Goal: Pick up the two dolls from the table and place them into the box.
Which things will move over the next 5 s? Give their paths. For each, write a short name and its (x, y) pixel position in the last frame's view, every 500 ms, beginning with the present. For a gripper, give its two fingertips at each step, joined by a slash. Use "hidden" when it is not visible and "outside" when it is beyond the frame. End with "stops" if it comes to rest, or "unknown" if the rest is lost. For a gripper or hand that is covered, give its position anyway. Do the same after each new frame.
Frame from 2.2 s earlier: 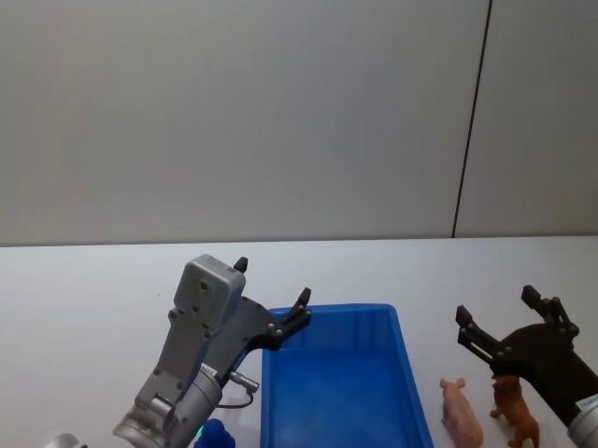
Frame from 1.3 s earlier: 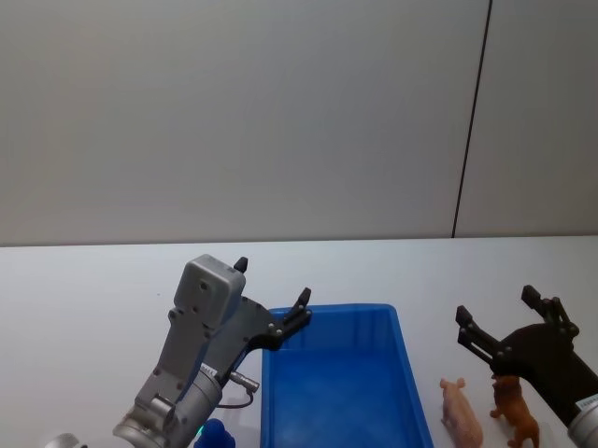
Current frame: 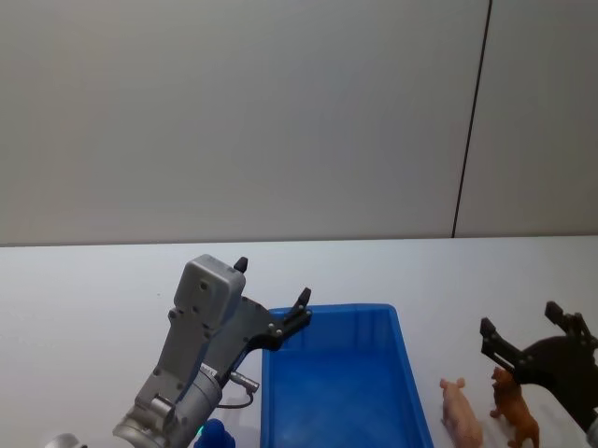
brown toy lion: (514, 409) (514, 409) (514, 409) (514, 409) (509, 388) (495, 363) (443, 334) (376, 342) (342, 373) (307, 404) (307, 404)
robot's right gripper: (483, 324)/(545, 307) (492, 355)/(552, 339) (492, 388)/(551, 371) (496, 414)/(541, 401) (507, 422)/(526, 417) (492, 383)/(511, 376) (437, 353)/(454, 344) (365, 361)/(386, 348) (345, 366)/(389, 339) (380, 359)/(433, 330) (425, 374)/(481, 347)

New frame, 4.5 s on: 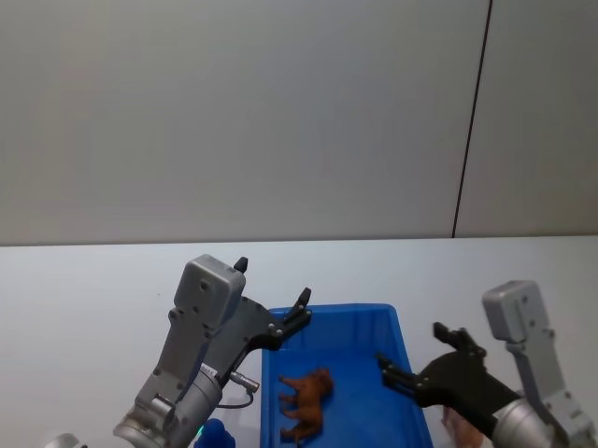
pink toy pig: (462, 415) (462, 415) (462, 415) (462, 415) (462, 412) (462, 397) (445, 372) (398, 367) (363, 408) (354, 439) (354, 439)
robot's right gripper: (380, 359)/(433, 330) (425, 374)/(481, 347) (448, 398)/(506, 374) (444, 422)/(500, 398) (447, 429)/(484, 413) (459, 421)/(480, 412) (442, 384)/(464, 375) (391, 353)/(412, 342) (358, 348)/(399, 329) (386, 336)/(442, 316) (428, 328)/(487, 312)

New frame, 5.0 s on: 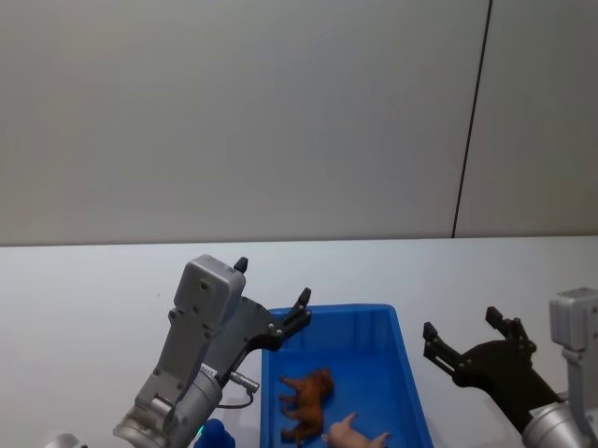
blue toy figure: (215, 439) (215, 439) (215, 439) (215, 439) (215, 439) (215, 439) (215, 439) (212, 437) (218, 411) (232, 369) (289, 333)
robot's left gripper: (243, 263)/(302, 292) (240, 265)/(300, 294) (202, 295)/(263, 317) (169, 340)/(230, 355) (160, 372)/(220, 385) (167, 393)/(225, 407) (179, 411)/(231, 425) (197, 422)/(222, 428) (208, 405)/(222, 409) (231, 354)/(241, 358) (289, 317)/(301, 324)
robot's right gripper: (428, 328)/(487, 312) (440, 326)/(500, 312) (444, 326)/(504, 311) stops

